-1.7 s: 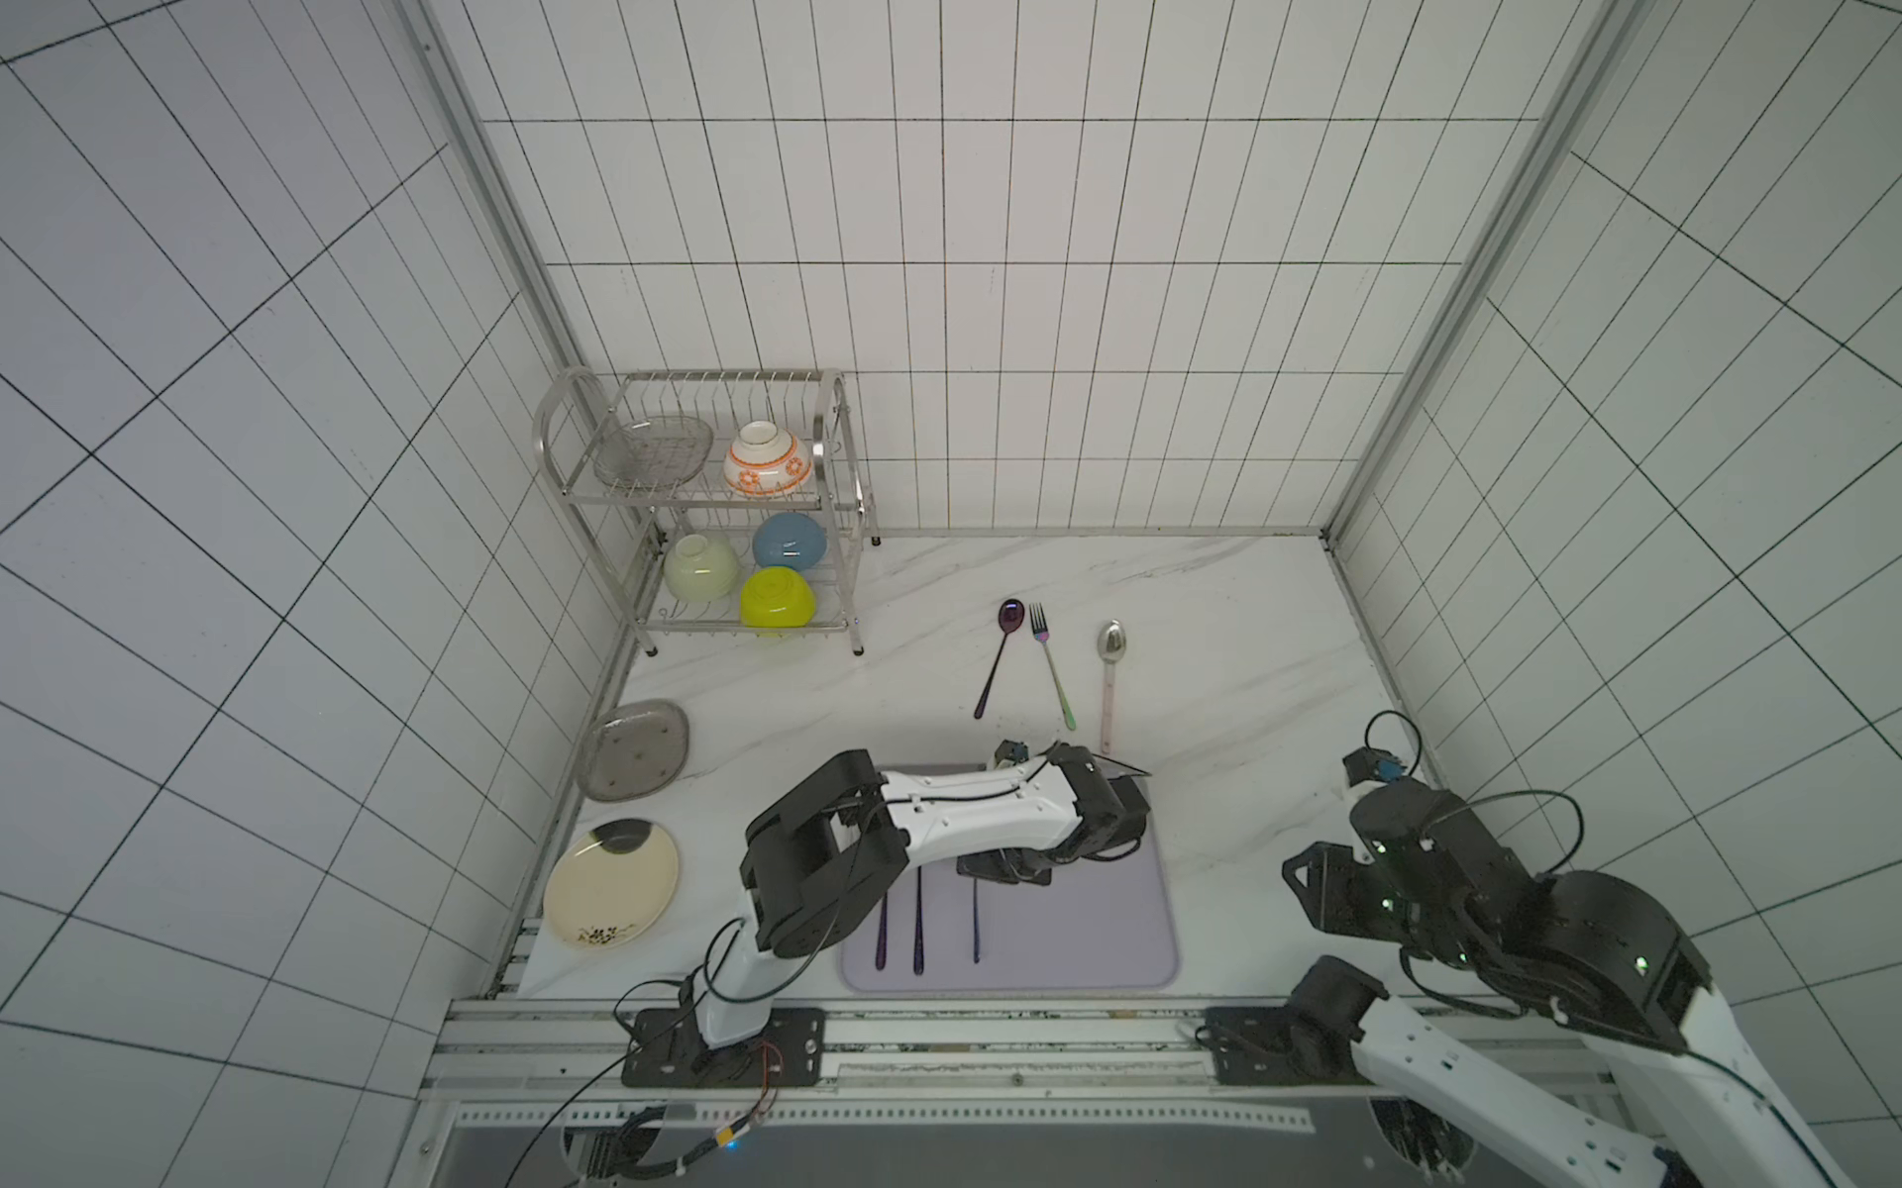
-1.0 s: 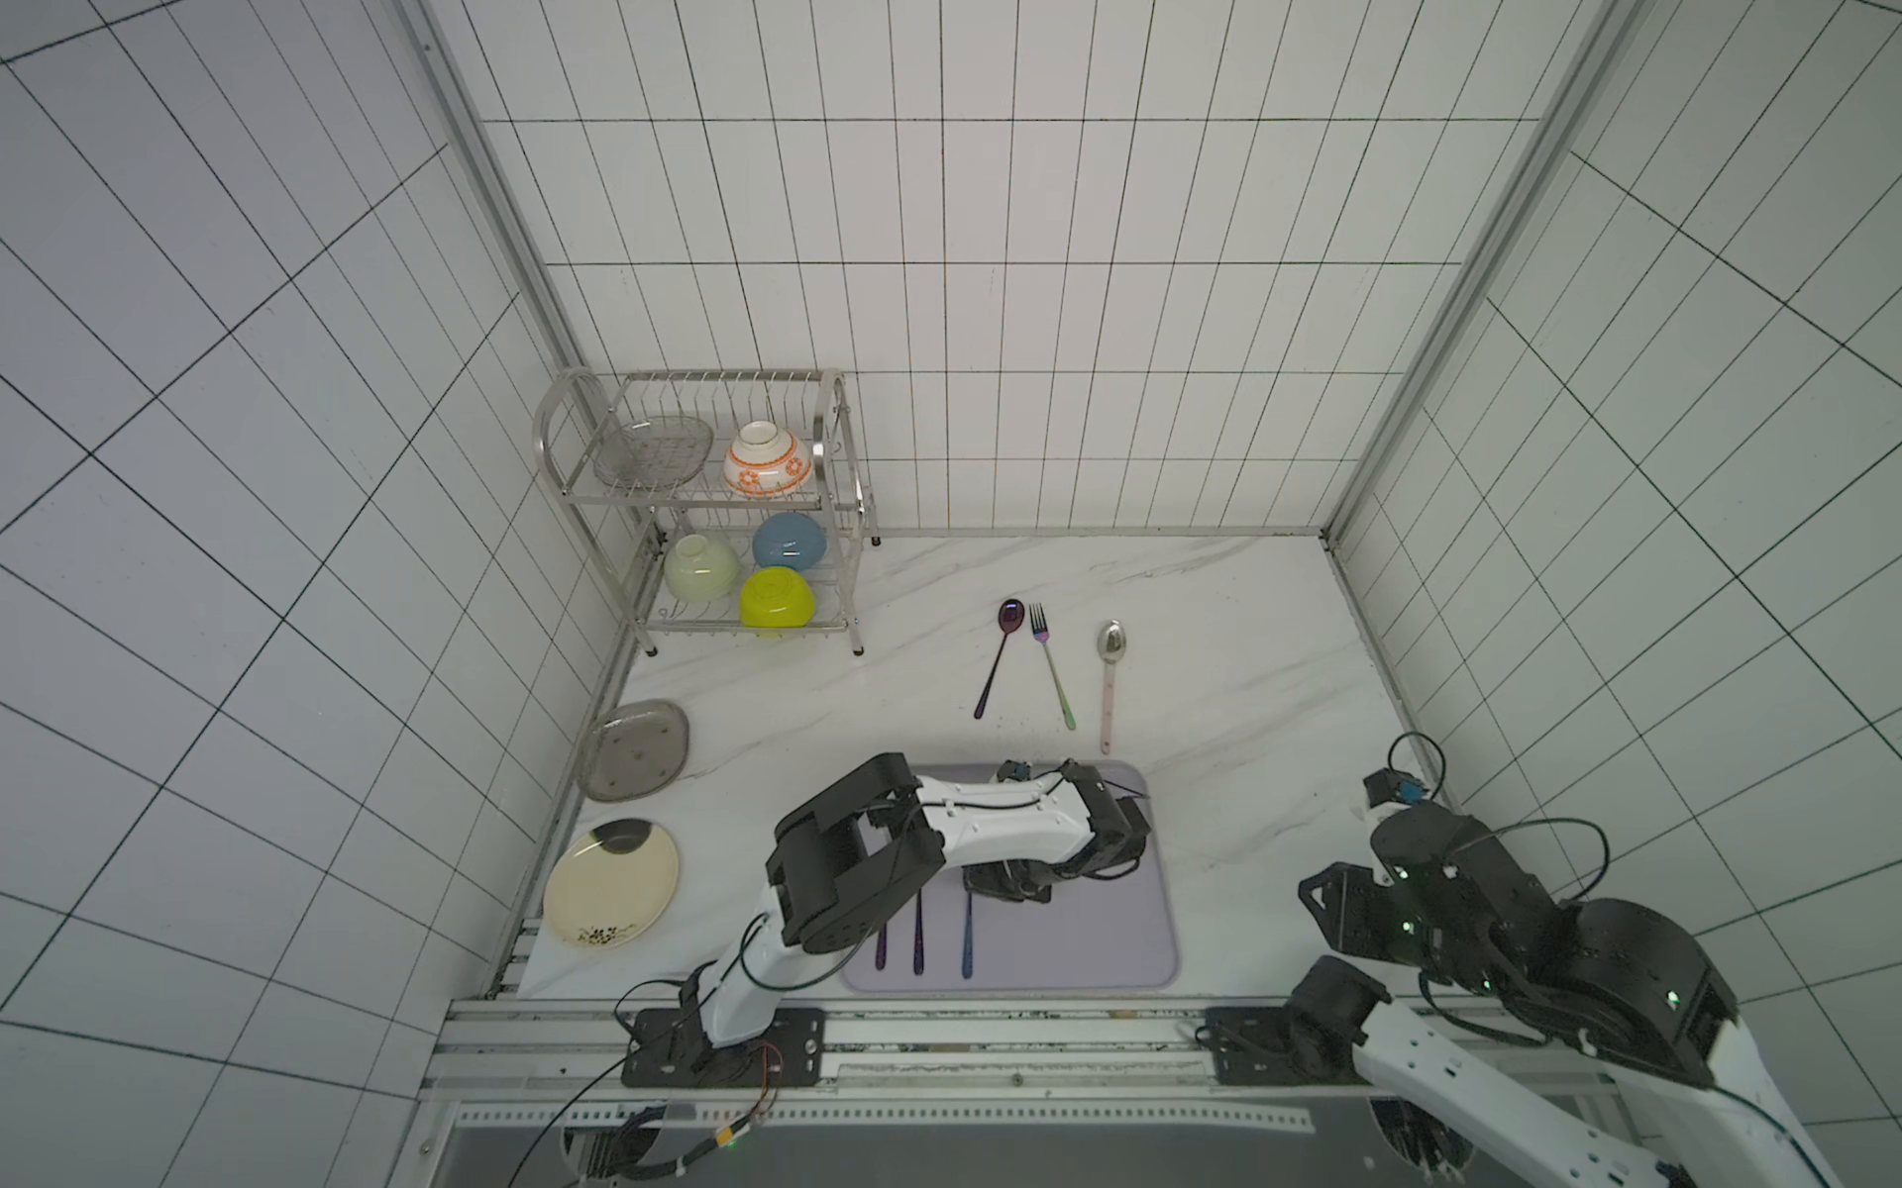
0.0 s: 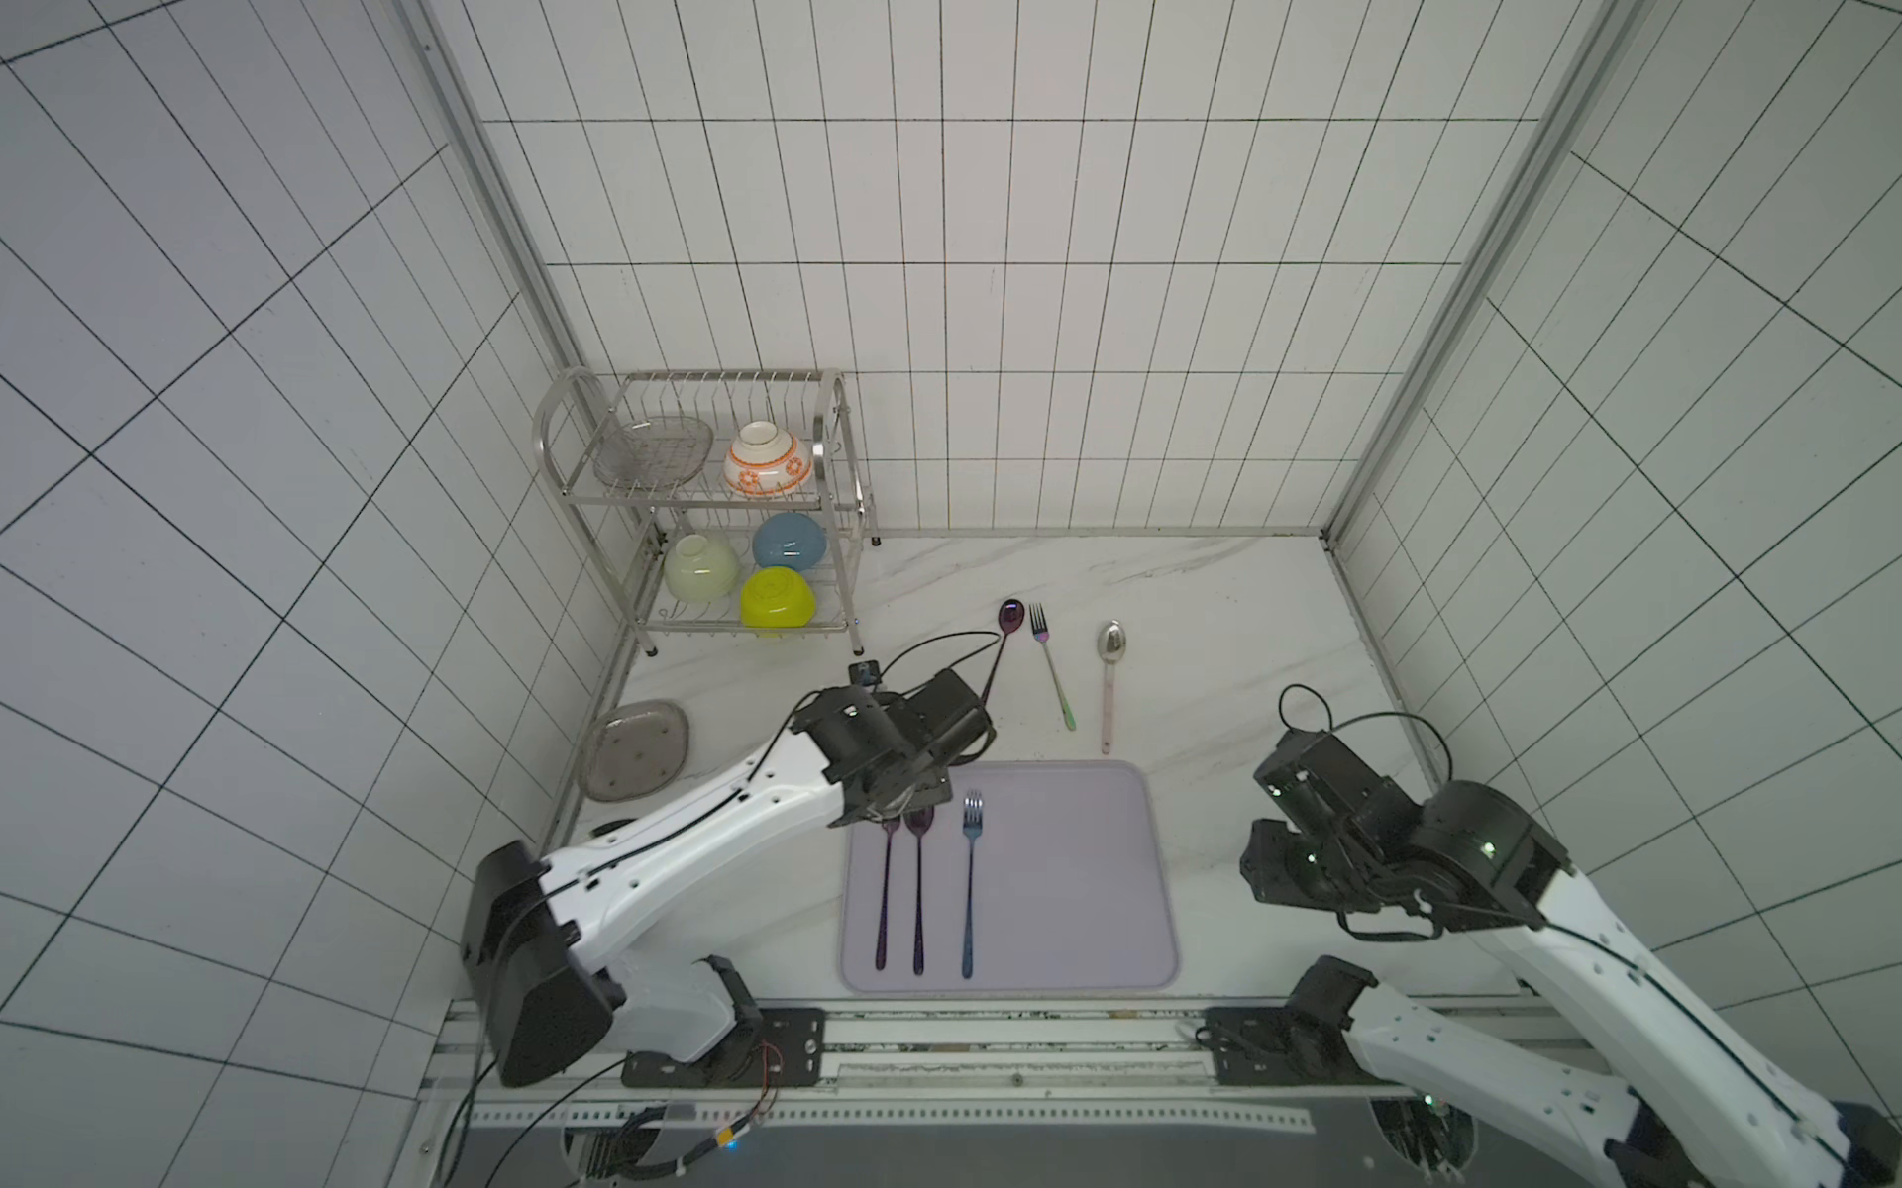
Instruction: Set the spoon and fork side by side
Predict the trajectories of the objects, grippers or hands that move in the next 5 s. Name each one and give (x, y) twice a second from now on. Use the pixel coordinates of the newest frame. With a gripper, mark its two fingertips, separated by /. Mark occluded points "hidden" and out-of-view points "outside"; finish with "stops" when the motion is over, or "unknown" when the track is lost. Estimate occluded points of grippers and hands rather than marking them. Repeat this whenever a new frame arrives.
robot's left gripper: (851, 795)/(920, 780) (710, 843)/(794, 809) (654, 874)/(740, 830) (655, 874)/(741, 831) (656, 874)/(741, 830) (668, 868)/(755, 829) (744, 845)/(829, 821) (761, 842)/(843, 819) (736, 848)/(819, 822) stops
robot's right gripper: (1240, 868)/(1273, 871) (1005, 871)/(1039, 864) (949, 889)/(980, 885) (960, 900)/(981, 898) (968, 901)/(981, 899) (974, 829)/(1004, 827) (1036, 672)/(1066, 675) (997, 648)/(1023, 651) (995, 662)/(1013, 662) (1016, 685)/(1030, 683) (1020, 671)/(1030, 671)

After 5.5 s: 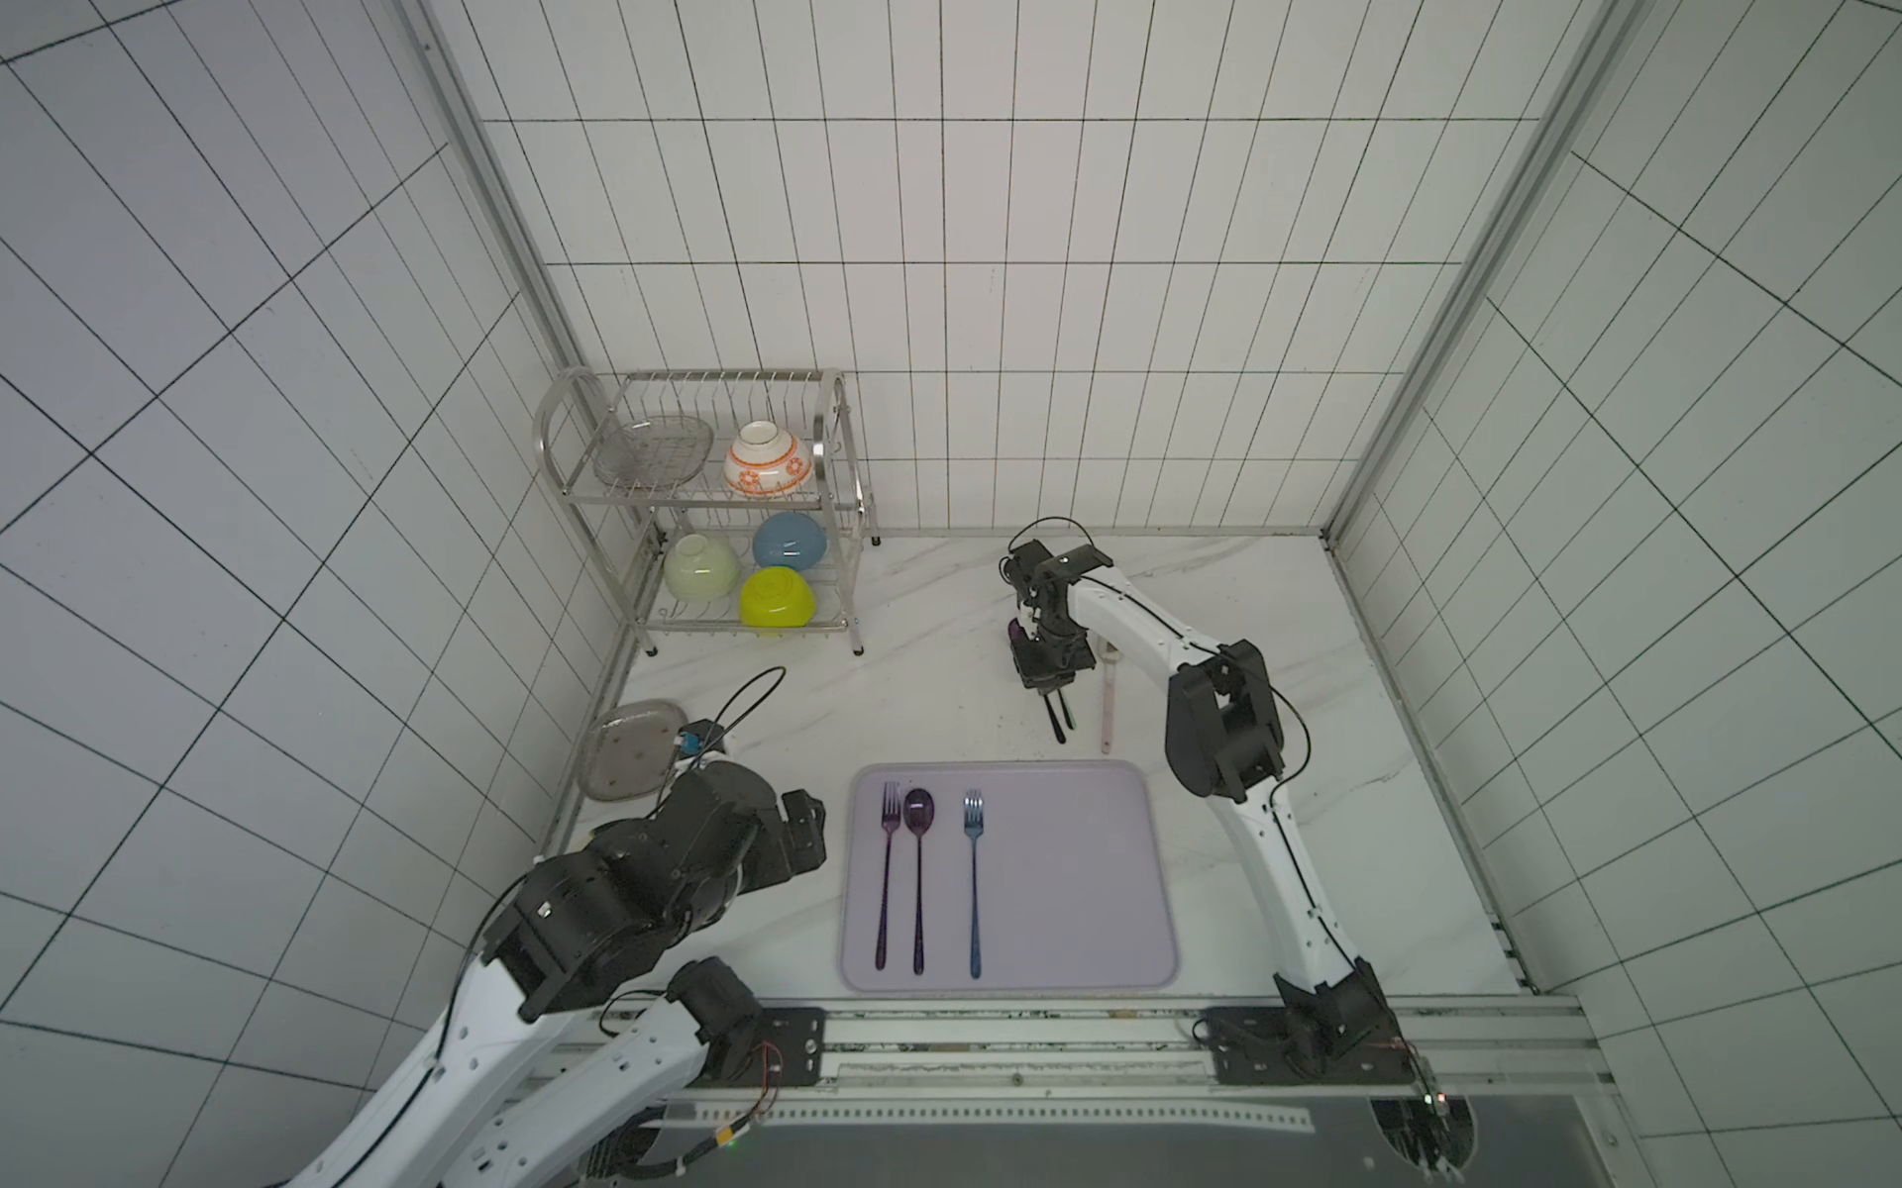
dark purple spoon: (1043, 677) (1046, 678) (1050, 679) (1056, 672) (1054, 726) (1034, 840) (1018, 863) stops
robot's left gripper: (736, 839)/(819, 815) (732, 838)/(815, 813) (732, 838)/(815, 813) (723, 836)/(806, 809) (697, 830)/(782, 804) (684, 848)/(769, 826) stops
robot's right gripper: (1043, 694)/(1045, 693) (1044, 701)/(1056, 698) (1050, 688)/(1051, 688) (1048, 649)/(1048, 649) (1048, 702)/(1048, 702) (1023, 824)/(1023, 824) (1017, 845)/(1017, 845) (1016, 852)/(1016, 852) (1012, 859)/(1012, 859) (1006, 866)/(1012, 865) (996, 844)/(1017, 841)

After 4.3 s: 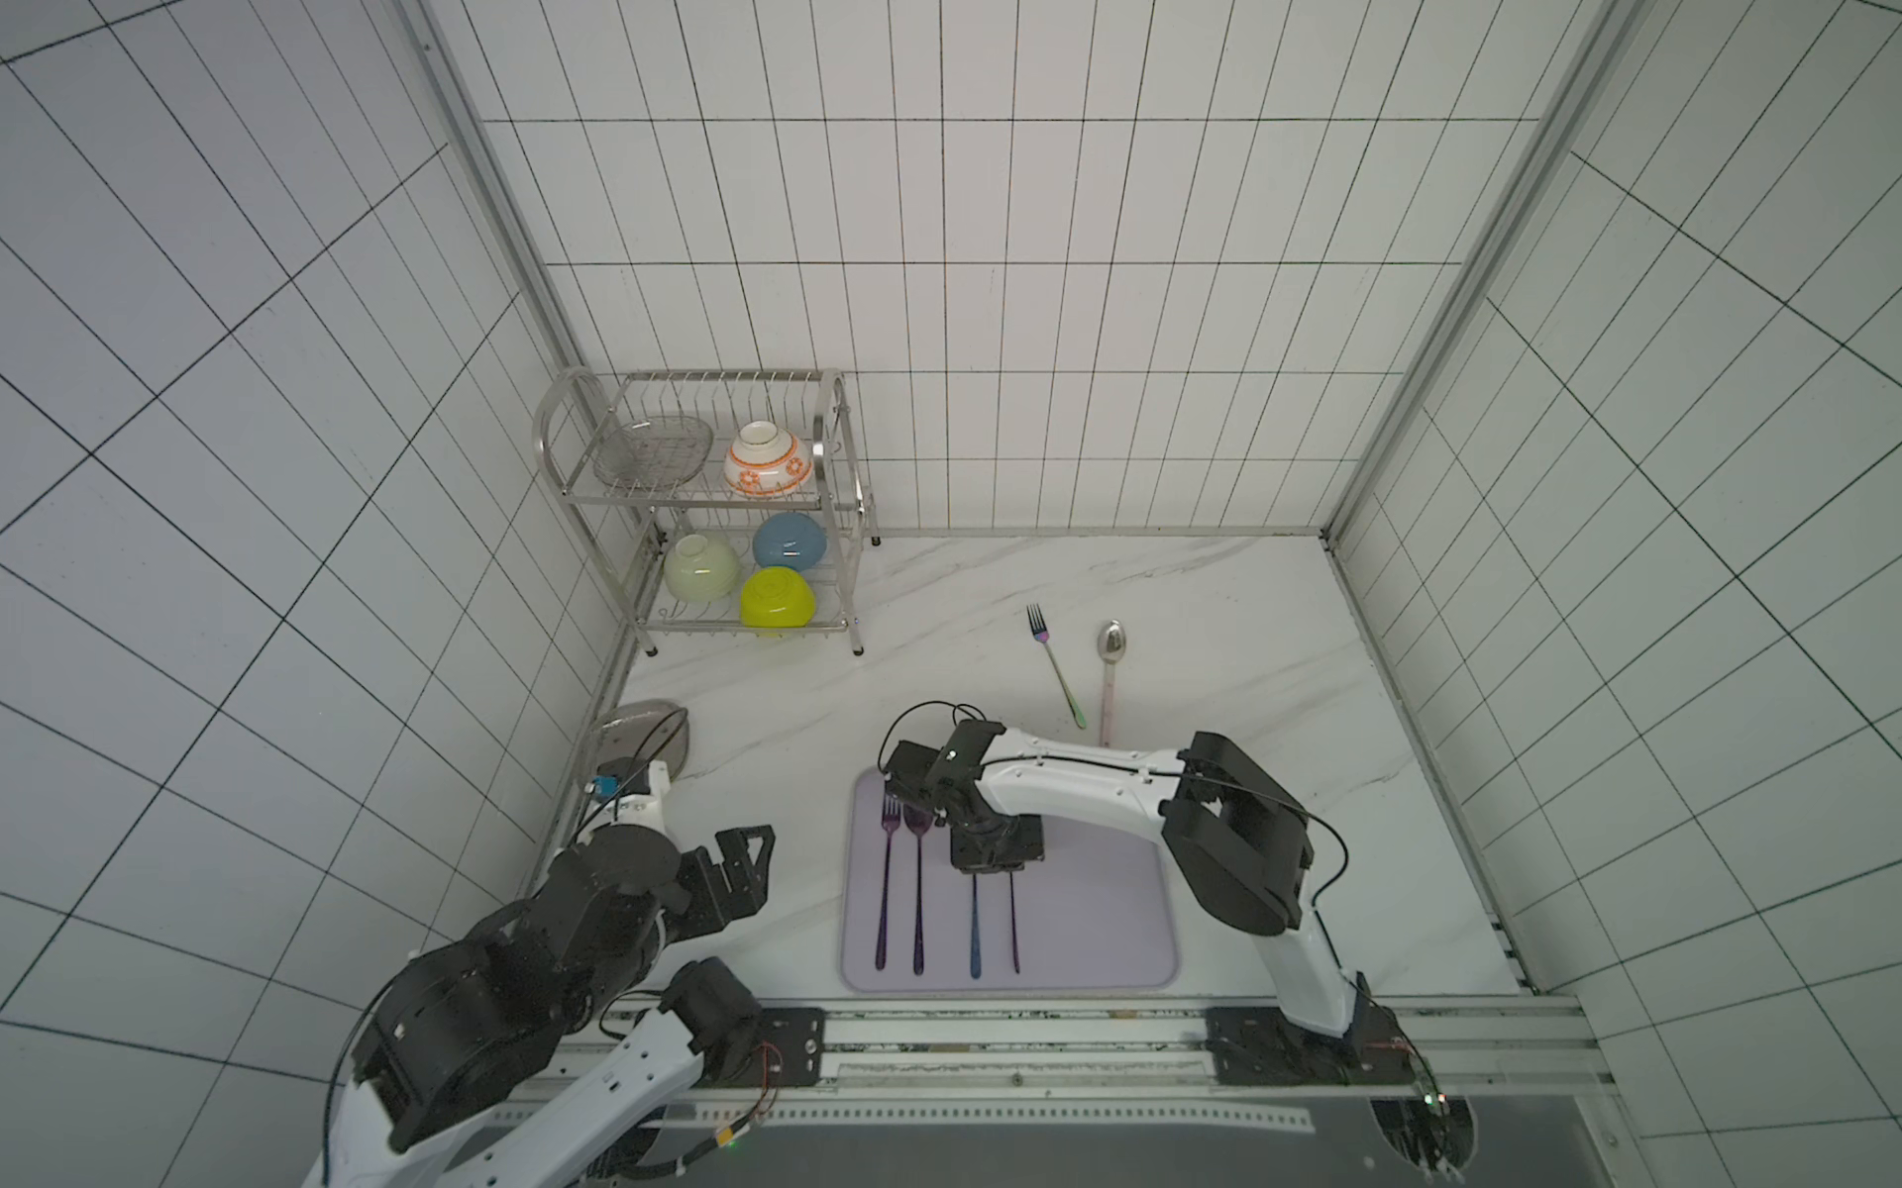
green-handled fork: (1055, 665) (1055, 665) (1055, 665) (1055, 665) (1056, 665) (1059, 665) (1061, 665) (1094, 673) (1107, 745) (1087, 861) (1076, 885)
robot's left gripper: (687, 861)/(770, 838) (688, 861)/(771, 839) (700, 857)/(784, 836) (752, 836)/(834, 818) (777, 804)/(859, 786) (779, 796)/(862, 780) (776, 795)/(858, 780) (761, 797)/(842, 780) (748, 803)/(830, 787) (748, 821)/(829, 811) (743, 832)/(824, 822)
robot's right gripper: (1008, 864)/(1012, 863) (998, 858)/(1010, 856) (1027, 818)/(1059, 817) (1074, 696)/(1113, 692) (1042, 668)/(1071, 659) (1043, 655)/(1063, 650) (1055, 656)/(1056, 655) (1081, 638)/(1082, 638) (1105, 733)/(1106, 733) (1085, 841)/(1086, 842) (1073, 867)/(1074, 866)

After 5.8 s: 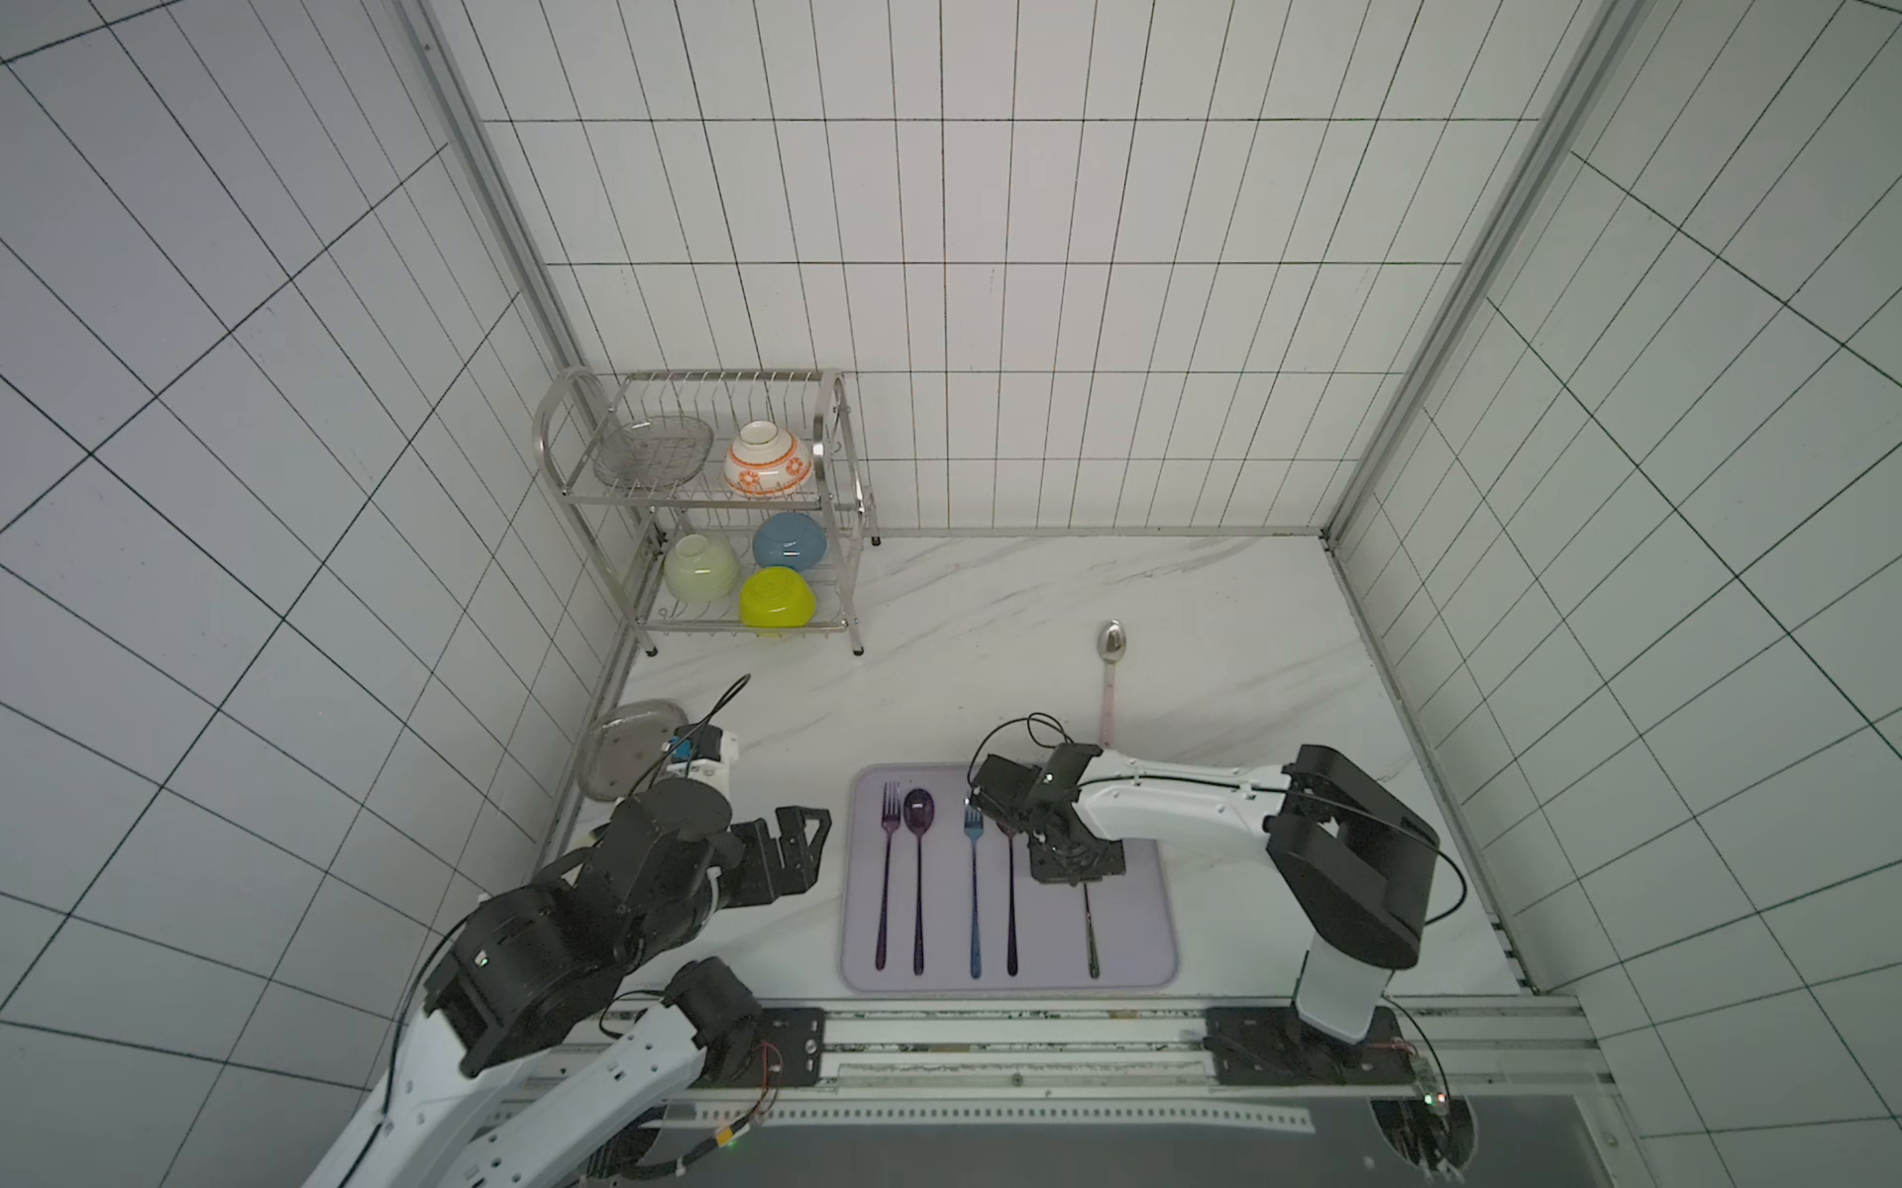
silver spoon with pink handle: (1108, 683) (1108, 683) (1108, 683) (1108, 683) (1108, 683) (1114, 683) (1153, 665) (1148, 814) (1133, 860) (1126, 868) (1120, 870)
robot's left gripper: (745, 833)/(826, 822) (748, 834)/(829, 822) (765, 827)/(845, 814) (796, 799)/(876, 785) (793, 790)/(873, 773) (788, 787)/(868, 770) (774, 787)/(855, 770) (761, 794)/(841, 780) (759, 809)/(839, 797) stops
robot's right gripper: (1083, 865)/(1084, 865) (1082, 867)/(1098, 866) (1119, 779)/(1152, 783) (1126, 678)/(1152, 684) (1099, 685)/(1123, 690) (1111, 682)/(1116, 683) (1146, 663)/(1152, 663) (1135, 814)/(1142, 813) (1120, 862)/(1127, 862) stops

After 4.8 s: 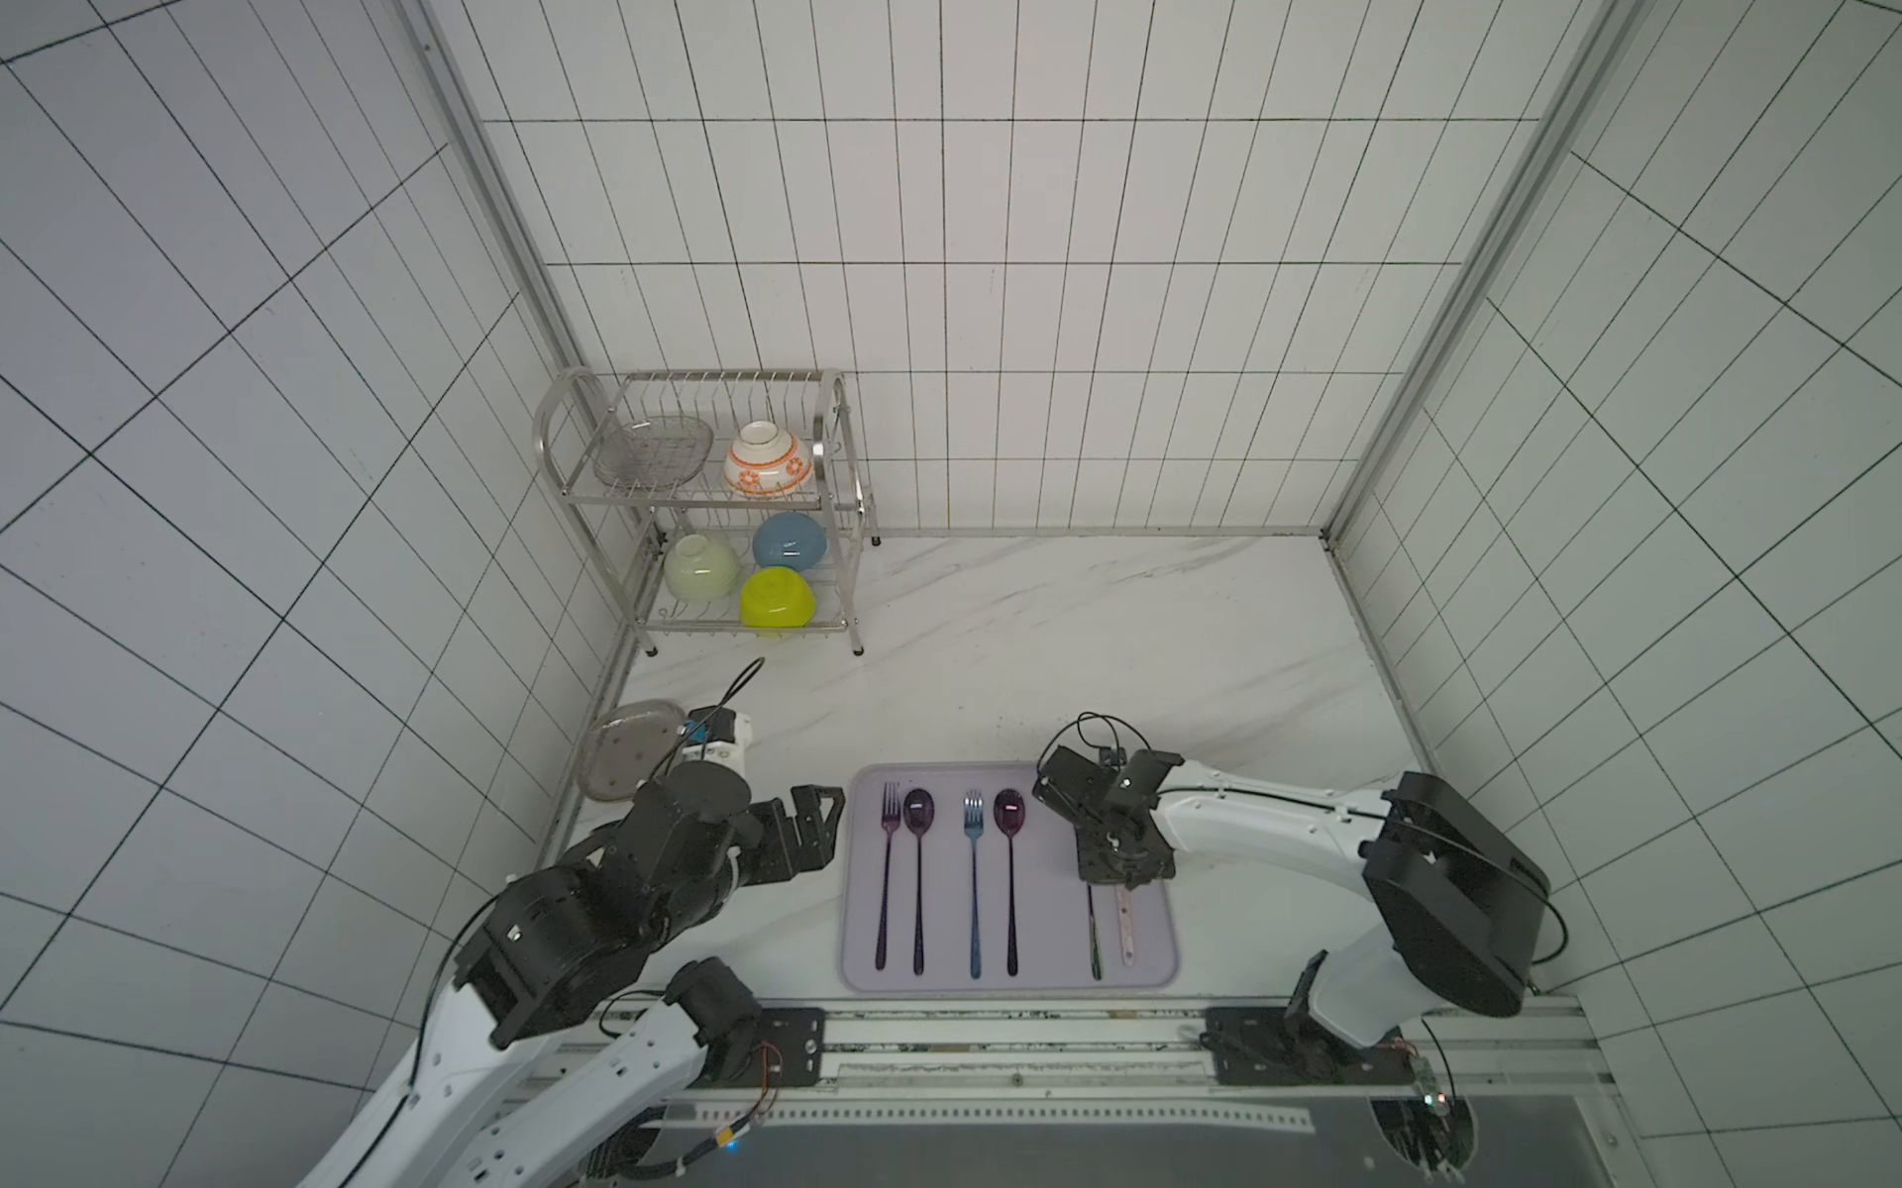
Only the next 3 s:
robot's left gripper: (760, 812)/(839, 800) (760, 814)/(840, 801) (761, 808)/(842, 795) (765, 716)/(850, 708) (683, 724)/(754, 699) (710, 681)/(778, 664) (720, 677)/(787, 666)
robot's right gripper: (1113, 868)/(1120, 868) (1113, 876)/(1120, 876) (1104, 856)/(1143, 853) (1200, 700)/(1282, 709) (1253, 716)/(1323, 736) (1243, 686)/(1313, 698) (1244, 680)/(1314, 693)

